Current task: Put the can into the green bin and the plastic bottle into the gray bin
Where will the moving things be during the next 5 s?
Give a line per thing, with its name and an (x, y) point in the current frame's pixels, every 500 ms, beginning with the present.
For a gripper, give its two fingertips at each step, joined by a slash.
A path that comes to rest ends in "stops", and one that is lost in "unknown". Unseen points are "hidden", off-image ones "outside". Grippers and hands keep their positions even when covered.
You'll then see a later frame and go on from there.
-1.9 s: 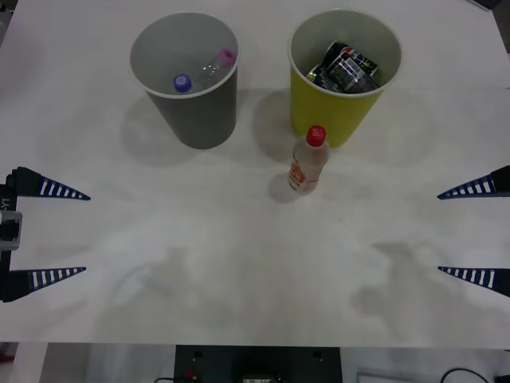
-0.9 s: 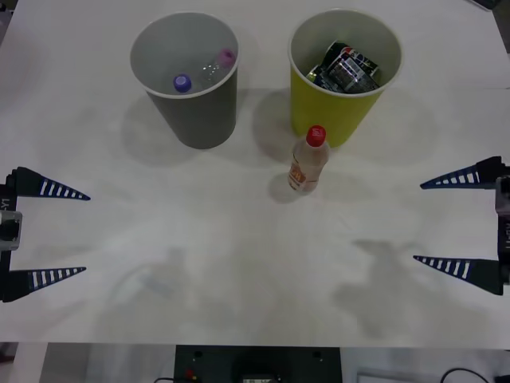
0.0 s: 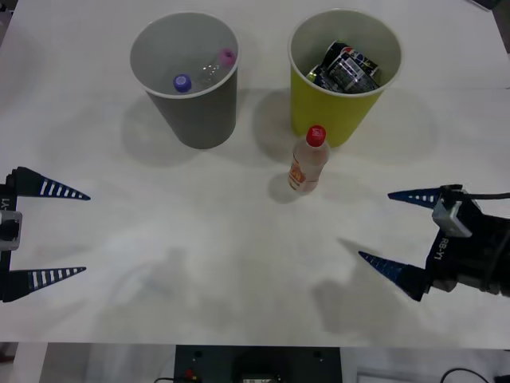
plastic bottle with red cap: (308, 162) (308, 162) (308, 162) (308, 162) (308, 162) (308, 162) (307, 160) (307, 158) (306, 156) (312, 164) (320, 170)
robot's right gripper: (364, 250)/(390, 198) (335, 239)/(374, 199) (318, 228)/(361, 199) (308, 213)/(351, 190) (296, 199)/(339, 179) (284, 180)/(327, 162) (276, 170)/(319, 153) (284, 164)/(307, 155) (292, 160)/(302, 155) (295, 171)/(304, 163) (307, 180)/(314, 170)

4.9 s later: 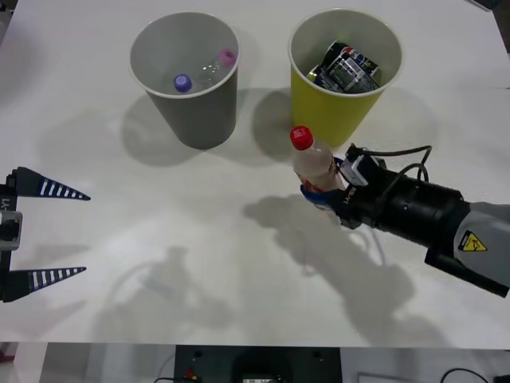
plastic bottle with red cap: (318, 171) (333, 166) (338, 143) (326, 95) (292, 37) (242, 5) (200, 0) (186, 27) (182, 58) stops
robot's right gripper: (305, 180)/(312, 169) (322, 179)/(327, 168) (328, 162)/(335, 153) (319, 120)/(326, 110) (286, 63)/(293, 52) (232, 14)/(241, 6) (187, 0)/outside (164, 1)/outside (154, 20)/outside (194, 15)/outside (251, 34)/outside

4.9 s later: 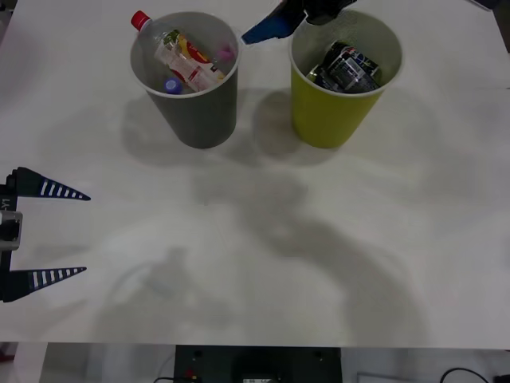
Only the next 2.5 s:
robot's right gripper: (243, 29)/outside (309, 86)/(336, 31) (367, 153)/(385, 88) (418, 226)/(425, 155) (439, 260)/(443, 188) (431, 265)/(437, 196)

